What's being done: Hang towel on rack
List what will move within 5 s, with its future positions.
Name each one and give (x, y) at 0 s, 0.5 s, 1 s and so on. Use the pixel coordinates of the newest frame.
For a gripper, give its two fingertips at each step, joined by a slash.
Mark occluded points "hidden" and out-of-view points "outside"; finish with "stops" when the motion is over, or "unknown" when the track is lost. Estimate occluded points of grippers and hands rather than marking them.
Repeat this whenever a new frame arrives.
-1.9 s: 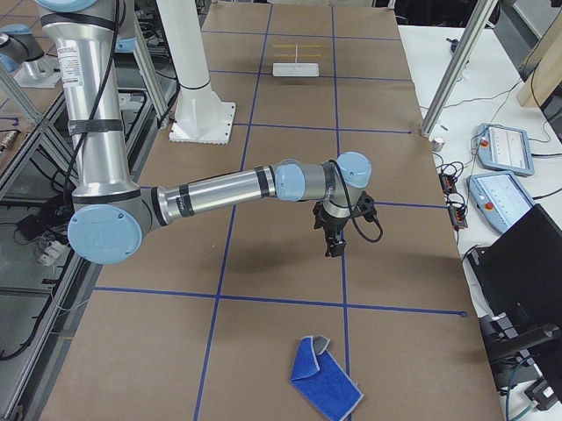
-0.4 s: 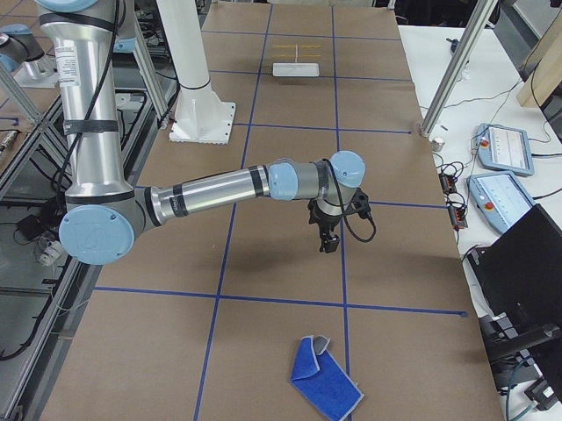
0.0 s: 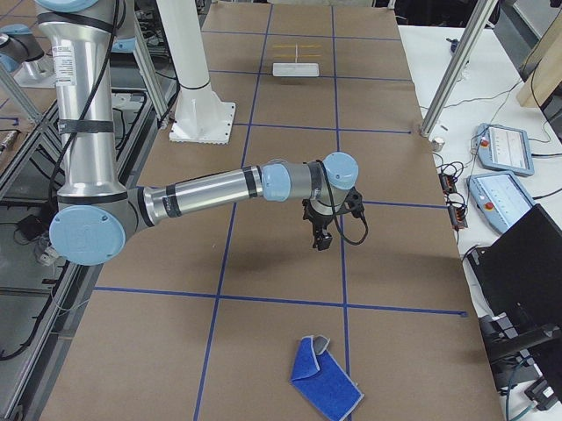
blue towel: (325, 378) (325, 378) (325, 378) (325, 378) (325, 378) (325, 378) (325, 377) (326, 340) (327, 261) (329, 176) (326, 128)
right gripper: (323, 250)/(316, 246) (321, 271)/(314, 268) (320, 294)/(313, 291) (321, 318)/(313, 314) (322, 342)/(313, 337) (319, 347)/(314, 344) (322, 342)/(319, 341) (331, 306)/(328, 304) (336, 228)/(333, 227) (340, 144)/(337, 144) (338, 97)/(336, 96)

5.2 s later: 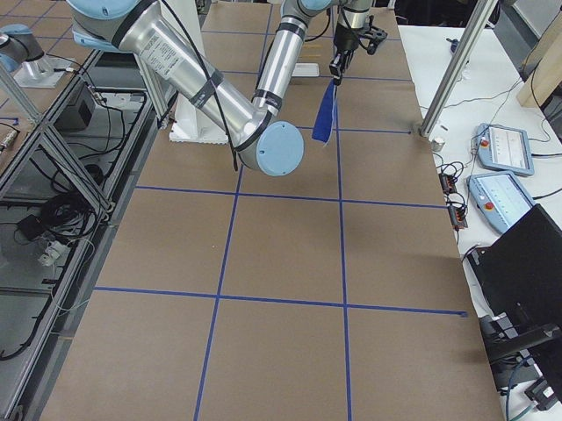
blue towel: (325, 115) (325, 96) (324, 78) (323, 65) (319, 62) (317, 59) (317, 57) (316, 56) (315, 59) (314, 62) (317, 67)
right gripper: (337, 84)/(335, 83) (335, 64)/(333, 63) (333, 44)/(330, 43) (331, 31)/(328, 31) (328, 29)/(325, 28) (326, 27)/(323, 26) (324, 25)/(322, 24) (323, 23)/(320, 22) (322, 29)/(319, 27) (321, 34)/(317, 32) (322, 46)/(319, 42)
left gripper: outside outside outside (309, 64)/(334, 62) (309, 65)/(334, 63) (309, 66)/(332, 64) (308, 68)/(330, 66) (308, 69)/(328, 67) (310, 68)/(325, 67) (312, 67)/(322, 66) (317, 63)/(324, 62)

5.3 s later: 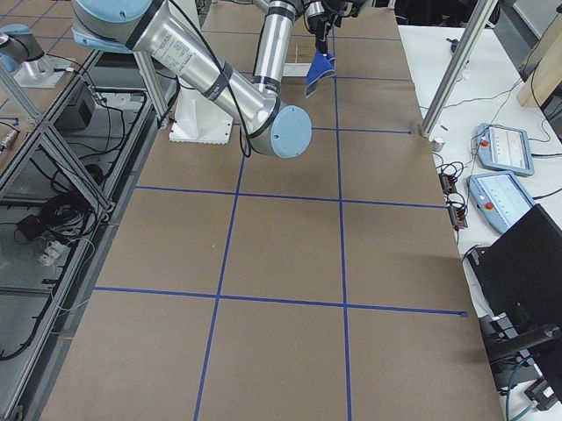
blue towel: (320, 70) (323, 63) (326, 56) (316, 53) (301, 53) (295, 52) (293, 51) stops
left gripper: (321, 60)/(325, 59) (322, 54)/(326, 53) (324, 48)/(328, 47) (317, 45)/(320, 44) (305, 43)/(308, 41) (300, 42)/(304, 40) (298, 42)/(302, 40) (297, 41)/(300, 39) (295, 41)/(301, 38) (293, 42)/(304, 36) (290, 35)/(301, 30)

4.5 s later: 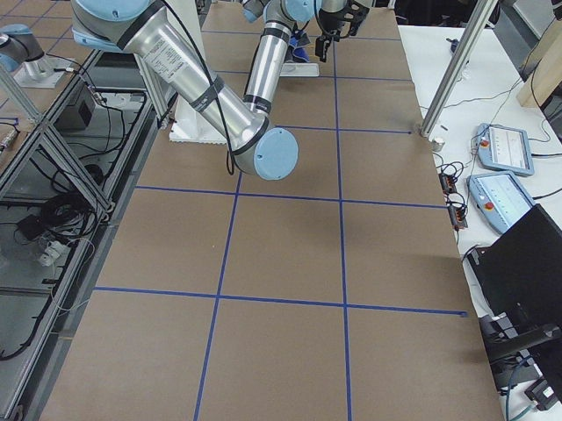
right gripper: (323, 62)/(320, 55) (323, 64)/(319, 57) (322, 66)/(319, 59) (322, 98)/(319, 91) (322, 143)/(320, 135) (322, 189)/(320, 180) (323, 223)/(320, 215) (324, 254)/(318, 248) (324, 278)/(317, 273) (321, 289)/(315, 283) (316, 296)/(311, 289)
left gripper: (293, 42)/(304, 37) (290, 36)/(302, 31) (287, 30)/(299, 25) outside outside outside outside outside outside outside outside

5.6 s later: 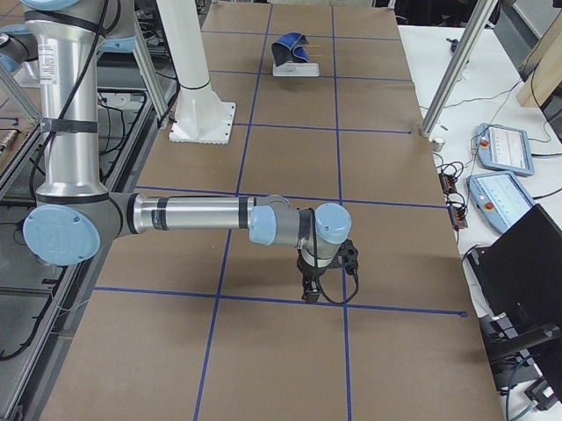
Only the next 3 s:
right gripper: (311, 303)/(307, 296) (313, 301)/(310, 293) (316, 299)/(313, 291) stops

